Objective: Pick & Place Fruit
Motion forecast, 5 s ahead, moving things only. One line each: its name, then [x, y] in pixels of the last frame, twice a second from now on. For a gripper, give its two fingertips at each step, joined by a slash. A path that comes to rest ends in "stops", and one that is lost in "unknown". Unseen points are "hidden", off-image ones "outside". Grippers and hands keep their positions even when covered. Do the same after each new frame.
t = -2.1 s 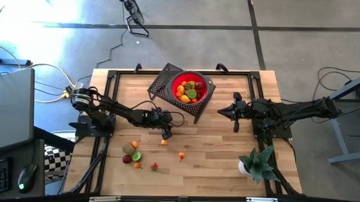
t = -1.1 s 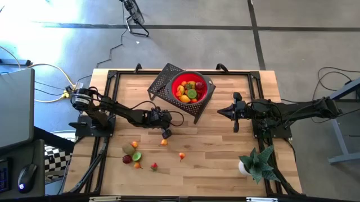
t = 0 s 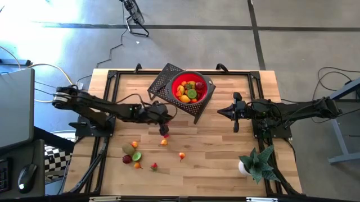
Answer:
red strawberry: hidden [168, 123] [172, 119] [175, 106] [175, 88] [180, 86] [185, 85] [183, 83] hidden hidden [182, 82]
robot's left gripper: [173, 118]/[173, 118] [176, 121]/[176, 121] [181, 118]/[181, 118] [183, 101]/[183, 101] [181, 82]/[181, 82] [191, 79]/[191, 79] [187, 79]/[187, 79] [187, 79]/[188, 80] [185, 73]/[187, 77] [188, 87]/[188, 87] [174, 112]/[174, 112]

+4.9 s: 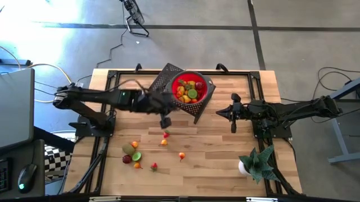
robot's left gripper: [177, 107]/[177, 108] [164, 124]/[164, 124] [158, 126]/[158, 126] [156, 123]/[160, 127] [162, 125]/[168, 130] [164, 126]/[168, 130] [166, 127]/[171, 132] [168, 128]/[172, 133] [168, 128]/[172, 132] stops

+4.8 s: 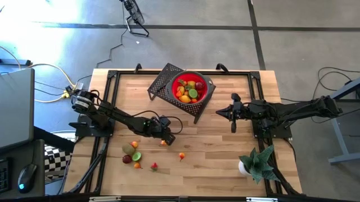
red strawberry: hidden hidden [176, 129] [181, 111] [185, 90] [187, 86] [190, 83] stops
robot's left gripper: [170, 130]/[170, 130] [173, 130]/[173, 130] [180, 126]/[180, 126] [186, 105]/[186, 105] [188, 81]/[188, 81] [192, 74]/[192, 74] [192, 77]/[192, 77] [191, 76]/[192, 78] [190, 73]/[193, 77] [191, 88]/[191, 88] [176, 113]/[176, 114]

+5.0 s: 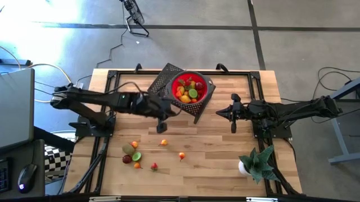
robot's left gripper: [176, 113]/[176, 114] [161, 127]/[161, 127] [158, 132]/[159, 132] [155, 128]/[158, 135] [156, 129]/[160, 139] [157, 134]/[160, 143] [160, 136]/[163, 145] [164, 137]/[166, 147] [160, 137]/[162, 146] [163, 136]/[164, 145] [165, 137]/[166, 146]

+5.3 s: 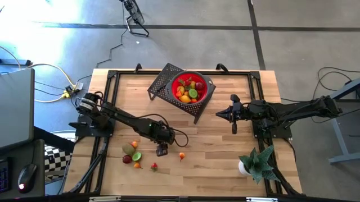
robot's left gripper: [165, 137]/[166, 146] [165, 138]/[166, 147] [165, 137]/[166, 146] [164, 138]/[165, 146] [164, 138]/[165, 147] [164, 139]/[165, 146] [164, 140]/[165, 145] [165, 140]/[166, 145] [172, 135]/[172, 140] [184, 117]/[184, 123] [187, 87]/[188, 93]

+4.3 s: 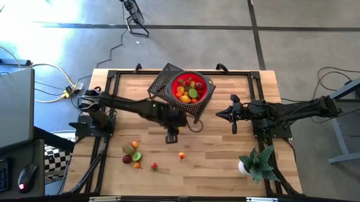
yellow-orange cherry: hidden hidden [183, 77] [183, 80] [182, 84] [183, 87] [184, 91] stops
robot's left gripper: [178, 126]/[178, 131] [189, 100]/[189, 106] [183, 77]/[185, 82] [180, 83]/[182, 88] [180, 83]/[183, 88] [180, 83]/[183, 88] [182, 80]/[185, 87] [181, 80]/[184, 88] [174, 86]/[177, 95] [179, 105]/[180, 114] [174, 121]/[178, 130]

